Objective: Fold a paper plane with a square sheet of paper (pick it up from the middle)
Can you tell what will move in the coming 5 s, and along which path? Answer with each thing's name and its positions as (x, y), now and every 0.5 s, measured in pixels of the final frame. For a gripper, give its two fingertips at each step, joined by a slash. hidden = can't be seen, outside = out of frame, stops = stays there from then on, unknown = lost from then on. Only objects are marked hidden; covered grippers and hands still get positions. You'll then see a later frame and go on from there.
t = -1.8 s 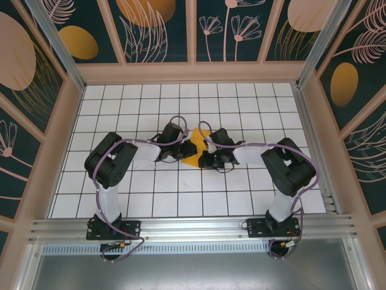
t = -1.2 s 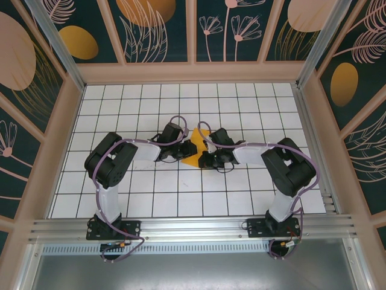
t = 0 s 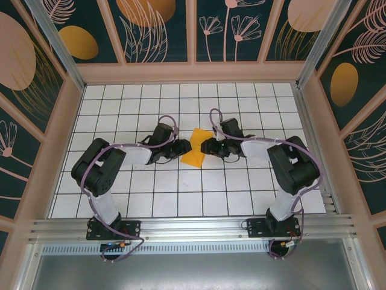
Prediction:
orange folded paper: (197, 147) (197, 147) (198, 146) (196, 144) (187, 132) (177, 121) (150, 115) (165, 124) (175, 132) (184, 138) (188, 141)
robot's left gripper: (185, 151)/(191, 148) (187, 150)/(193, 147) (191, 151)/(196, 148) (196, 149)/(198, 147) (195, 147)/(196, 147) (181, 128)/(181, 128) (160, 124)/(161, 124) (172, 136)/(172, 137) (185, 144)/(190, 146) (198, 128)/(208, 131) (180, 141)/(182, 141)
robot's right gripper: (202, 150)/(208, 151) (203, 149)/(203, 150) (204, 150)/(205, 150) (205, 149)/(205, 149) (206, 141)/(212, 144) (221, 131)/(232, 135) (229, 133)/(241, 138) (239, 132)/(250, 139) (242, 132)/(253, 140) (235, 135)/(246, 142) (225, 138)/(236, 144)

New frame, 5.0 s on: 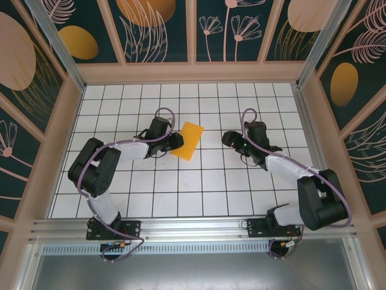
orange folded paper: (188, 141) (188, 141) (187, 141) (187, 143) (189, 146) (190, 149) stops
robot's left gripper: (180, 142)/(182, 141) (180, 147)/(182, 147) (191, 155)/(193, 155) (186, 141)/(189, 140) (180, 137)/(185, 136) (186, 142)/(190, 142) (185, 141)/(189, 140) (183, 151)/(184, 151) (182, 150)/(184, 150) (182, 150)/(184, 150) (184, 150)/(187, 148)
robot's right gripper: (225, 138)/(236, 144) (223, 136)/(234, 142) (223, 136)/(234, 142) (215, 137)/(226, 142) (212, 138)/(223, 142) (213, 138)/(224, 143) (205, 143)/(215, 149) (196, 154)/(204, 159) (193, 161)/(200, 165) (191, 161)/(195, 164) (194, 164)/(194, 164)

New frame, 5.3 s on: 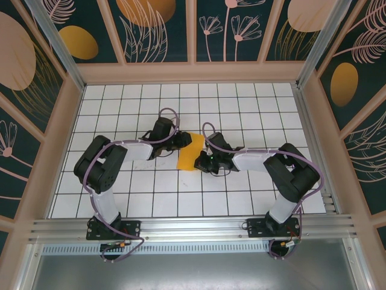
robot's right gripper: (195, 167)/(195, 167) (194, 168)/(196, 169) (193, 165)/(193, 165) (186, 157)/(187, 157) (188, 155)/(188, 155) (188, 155)/(188, 156) (187, 154)/(187, 154) (186, 155)/(186, 155) stops

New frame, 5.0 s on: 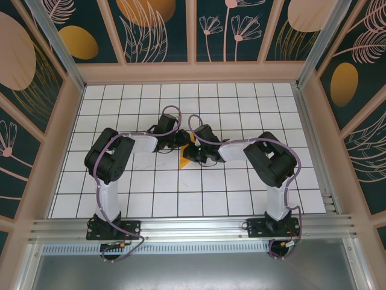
robot's left gripper: (187, 140)/(189, 139) (187, 140)/(189, 139) (187, 140)/(189, 139) (184, 138)/(188, 137) (166, 141)/(170, 139) (172, 152)/(174, 151) (182, 161)/(184, 160) (184, 164)/(185, 163) stops

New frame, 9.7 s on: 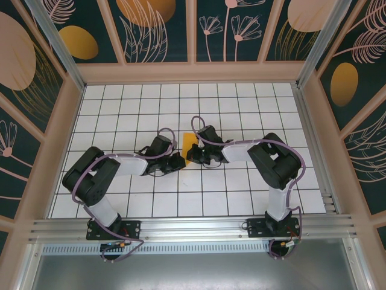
robot's left gripper: (185, 165)/(185, 165) (184, 165)/(184, 165) (184, 165)/(184, 165) (182, 165)/(183, 164) (182, 164)/(183, 164) (182, 164)/(183, 163) (182, 164)/(183, 163) (180, 163)/(182, 162) (182, 153)/(185, 152) (183, 153)/(184, 152) (181, 153)/(181, 153)
robot's right gripper: (188, 158)/(188, 158) (187, 157)/(187, 157) (187, 161)/(187, 161) (187, 161)/(187, 161) (188, 160)/(188, 160) (194, 155)/(194, 155) (200, 149)/(200, 149) (206, 139)/(208, 140) (207, 141)/(216, 144) (202, 145)/(210, 149) (196, 148)/(203, 151)

